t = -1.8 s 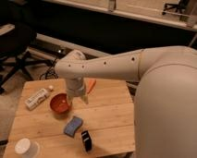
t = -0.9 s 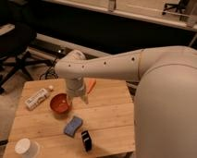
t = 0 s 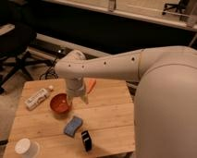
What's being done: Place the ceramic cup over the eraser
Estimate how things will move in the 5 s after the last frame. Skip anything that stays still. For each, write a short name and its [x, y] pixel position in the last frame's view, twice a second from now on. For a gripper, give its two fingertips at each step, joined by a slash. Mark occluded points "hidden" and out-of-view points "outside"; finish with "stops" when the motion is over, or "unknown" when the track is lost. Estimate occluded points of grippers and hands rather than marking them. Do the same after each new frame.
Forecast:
robot's right gripper: [69, 104]/[88, 102] [72, 104]/[91, 102] [76, 112]/[95, 110] [77, 121]/[97, 118] [76, 130]/[96, 125] [75, 122]/[96, 118] [55, 121]/[76, 115] [26, 133]/[50, 120] [8, 150]/[33, 132] [6, 151]/[30, 134] [14, 147]/[36, 131]

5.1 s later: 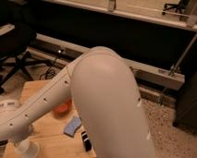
white cup: [27, 148] [27, 148] [27, 148] [28, 148] [29, 148] [29, 148] [36, 142] [48, 128] [62, 118] [74, 118] [85, 119]
robot's right gripper: [14, 148]/[36, 132] [11, 152]/[33, 135] [7, 156]/[30, 137] [14, 151]/[27, 140] [26, 146]/[28, 145] [28, 145]/[29, 144] [36, 134]/[38, 133] [49, 120]/[51, 119] [64, 110]/[66, 109] [78, 109]/[79, 109] [89, 110]/[91, 110]

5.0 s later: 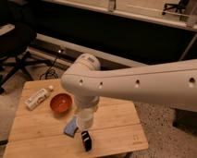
white cup: [85, 119] [85, 125] [85, 131] [85, 135] [85, 136] [85, 135] [85, 137] [86, 138] [87, 139] [86, 141] [85, 142]
robot's right gripper: [89, 110]/[91, 110] [92, 112]/[94, 112] [89, 120]/[90, 120] [86, 127]/[88, 126] [89, 125]/[91, 125] [86, 126]/[88, 126] [87, 127]/[89, 126] [87, 131]/[91, 129] [79, 134]/[99, 128] [76, 135]/[101, 127] [75, 133]/[100, 126]

